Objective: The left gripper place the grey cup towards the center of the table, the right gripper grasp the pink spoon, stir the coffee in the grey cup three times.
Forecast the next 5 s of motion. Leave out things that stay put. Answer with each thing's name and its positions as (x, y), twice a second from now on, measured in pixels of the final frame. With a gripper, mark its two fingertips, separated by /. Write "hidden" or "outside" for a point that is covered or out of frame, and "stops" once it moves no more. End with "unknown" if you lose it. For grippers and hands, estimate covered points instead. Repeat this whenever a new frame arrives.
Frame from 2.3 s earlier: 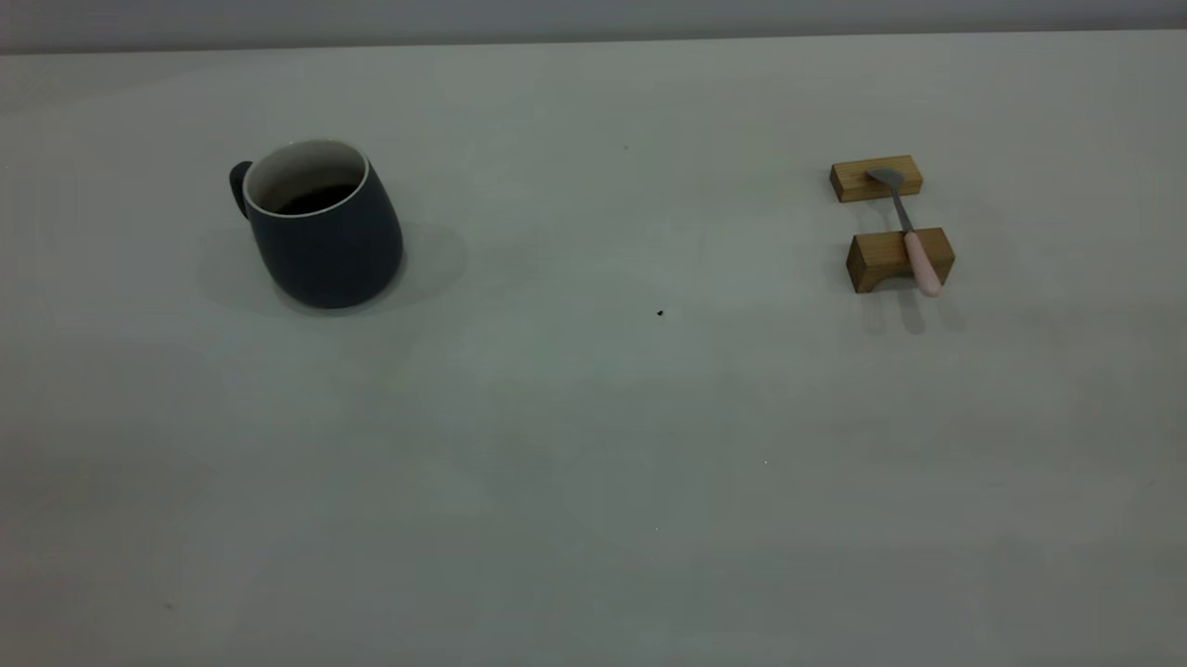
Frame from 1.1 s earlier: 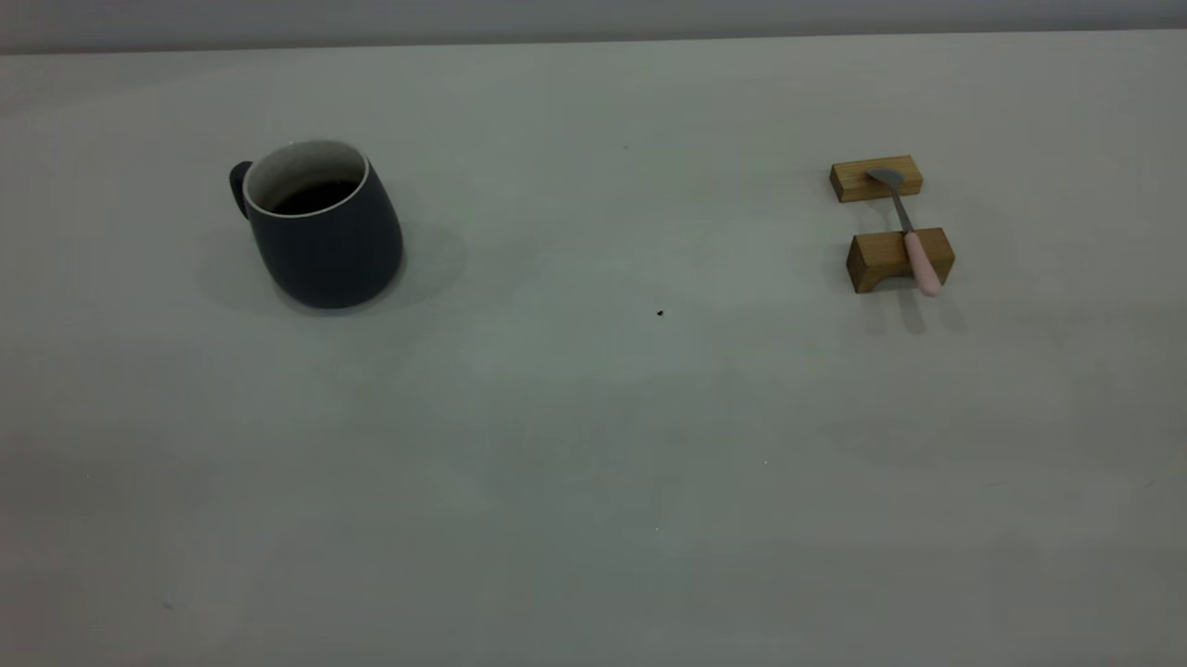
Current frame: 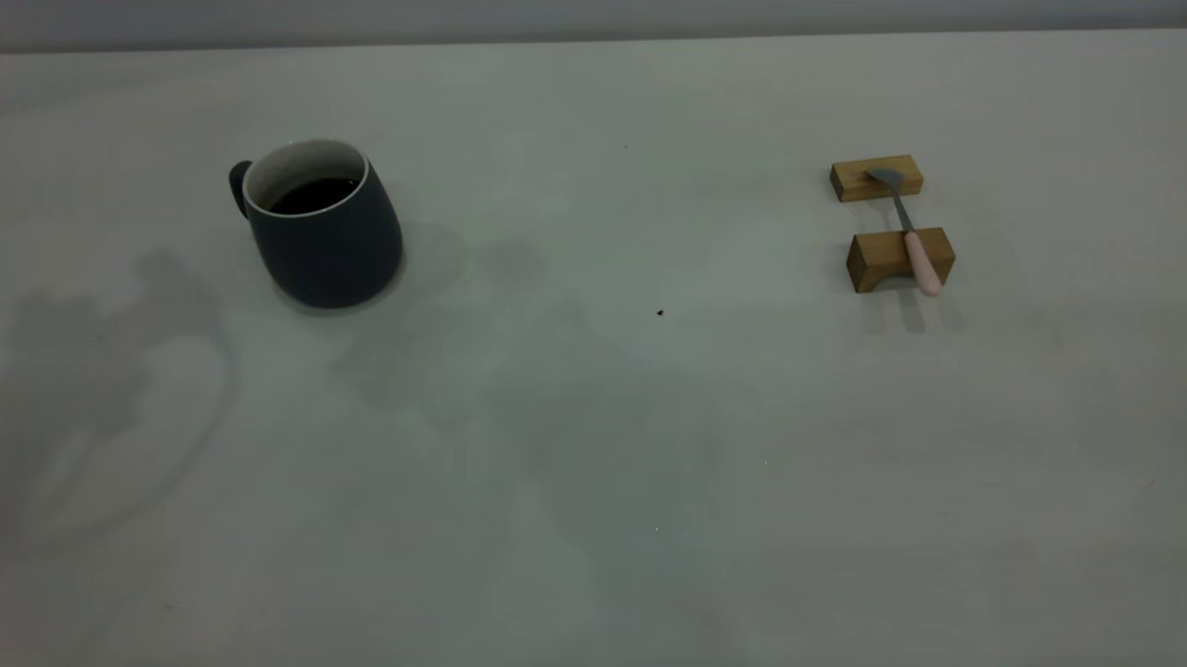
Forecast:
dark grey cup of coffee: (323, 224) (323, 224) (323, 224) (323, 224) (323, 224) (388, 232) (466, 241) (545, 250) (562, 252) stops
robot's left gripper: outside (103, 71)/(80, 140) (218, 112)/(182, 176) (262, 135)/(227, 195) (268, 154)/(235, 211) (293, 189)/(279, 213) (384, 196)/(374, 217) (479, 210)/(471, 233) (504, 211)/(490, 257) outside/(442, 45) outside

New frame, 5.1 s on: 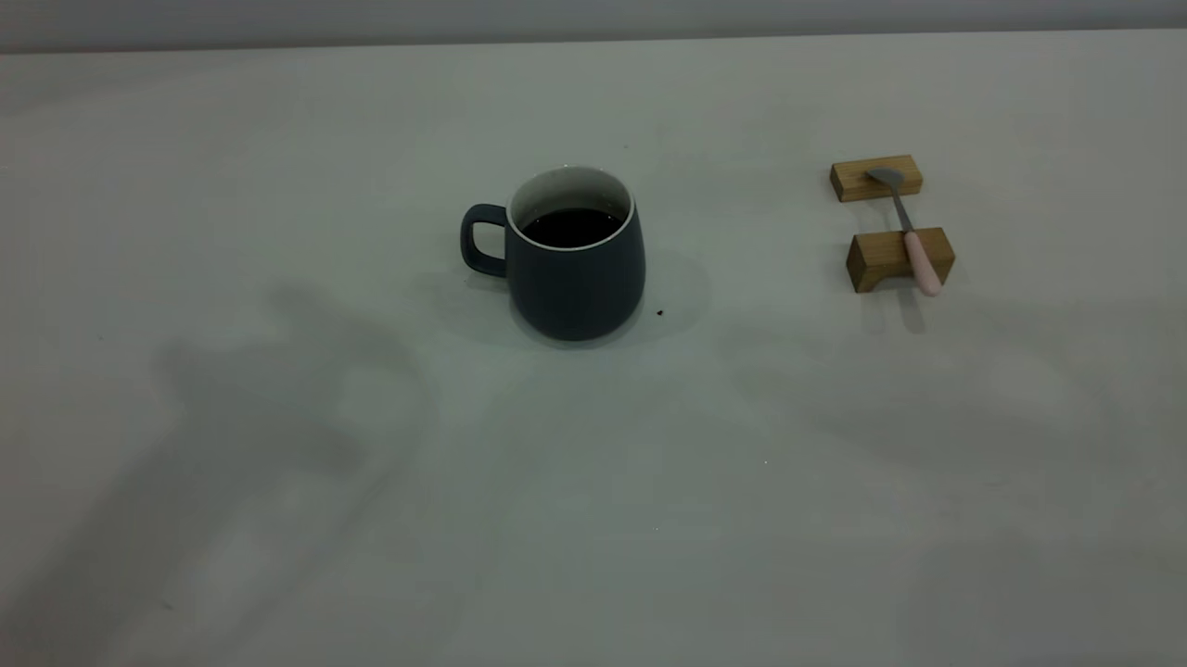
robot's right gripper: outside outside outside outside outside outside outside outside (992, 193)/(1084, 187) (918, 255)/(995, 247) (900, 289)/(967, 278)

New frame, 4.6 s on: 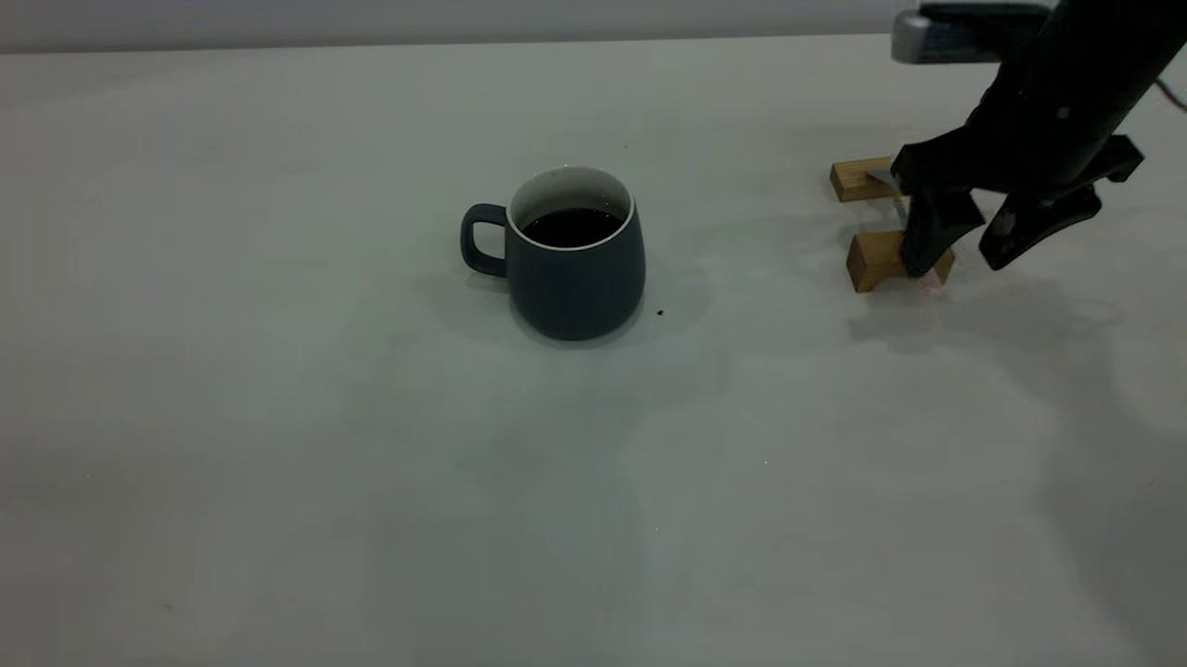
pink-handled spoon: (909, 233) (911, 231) (838, 190) (704, 120) (570, 50) (543, 84) (551, 151) (574, 165) (560, 174) (562, 187) (576, 186)
robot's right gripper: (913, 263)/(989, 254) (903, 291)/(963, 281) (923, 220)/(940, 218) outside/(700, 13) outside (512, 47)/(512, 67) (527, 126)/(526, 143) (557, 106)/(556, 122) (552, 108)/(551, 125) (512, 114)/(512, 132) (541, 143)/(542, 160)

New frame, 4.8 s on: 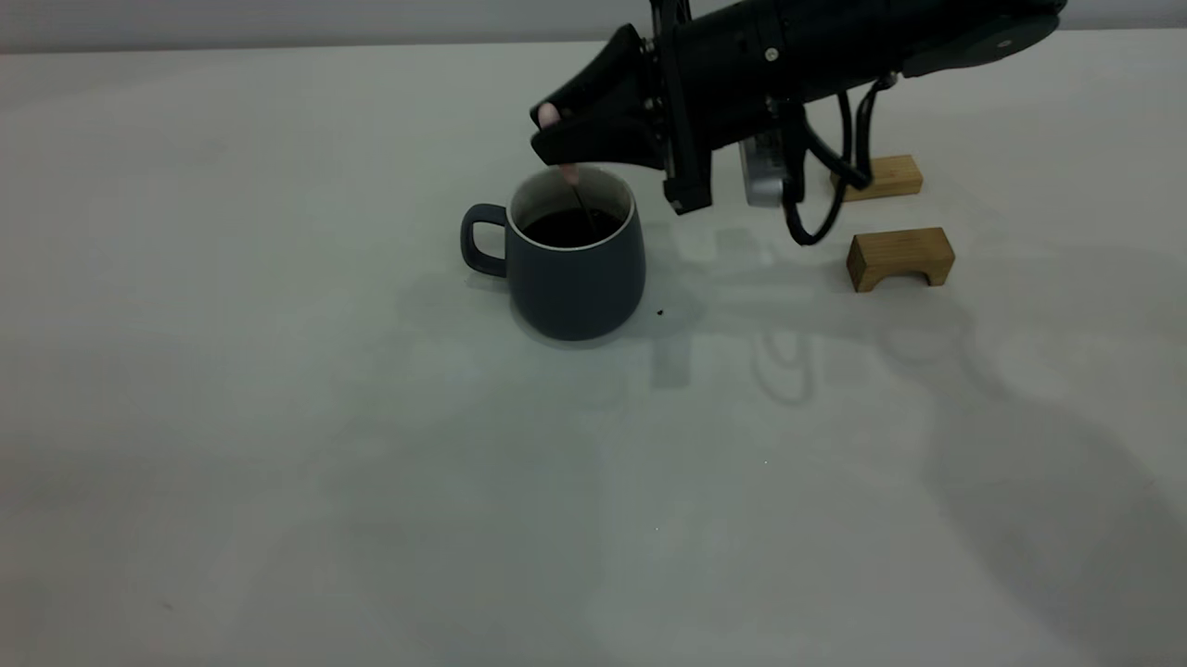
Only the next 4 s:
pink-handled spoon: (575, 187) (577, 184) (571, 190) (551, 213) (534, 232) stops
robot's right gripper: (541, 127)/(542, 145) (512, 114)/(512, 133) (547, 132)/(551, 161) (527, 94)/(569, 203) outside outside outside outside outside

